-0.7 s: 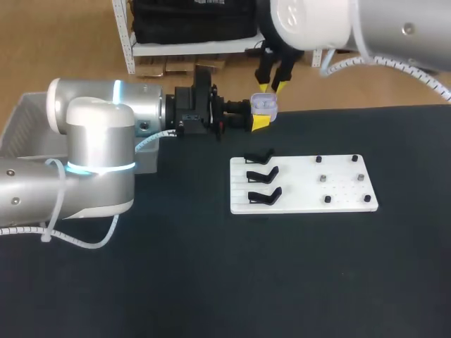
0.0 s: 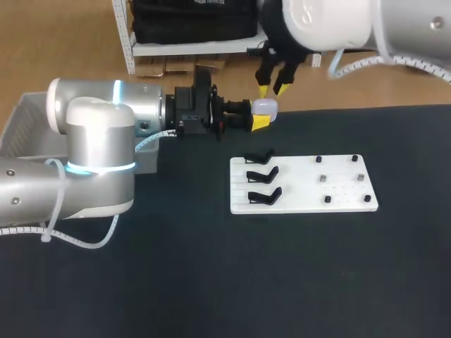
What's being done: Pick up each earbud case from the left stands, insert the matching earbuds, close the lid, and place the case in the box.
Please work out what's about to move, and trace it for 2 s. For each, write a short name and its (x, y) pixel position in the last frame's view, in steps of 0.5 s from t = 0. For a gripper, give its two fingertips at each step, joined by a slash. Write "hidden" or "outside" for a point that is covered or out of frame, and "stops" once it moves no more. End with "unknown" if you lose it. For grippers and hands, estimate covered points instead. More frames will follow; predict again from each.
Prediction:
lavender earbud case: (264, 111) (221, 98) (177, 85) (153, 104) (133, 132)
robot's left gripper: (267, 111)/(269, 118) (253, 104)/(255, 111) (186, 84)/(187, 93) (125, 96)/(126, 104) (118, 120)/(120, 127)
robot's right gripper: (265, 93)/(277, 93) (296, 86)/(318, 88) (290, 88)/(331, 92) stops

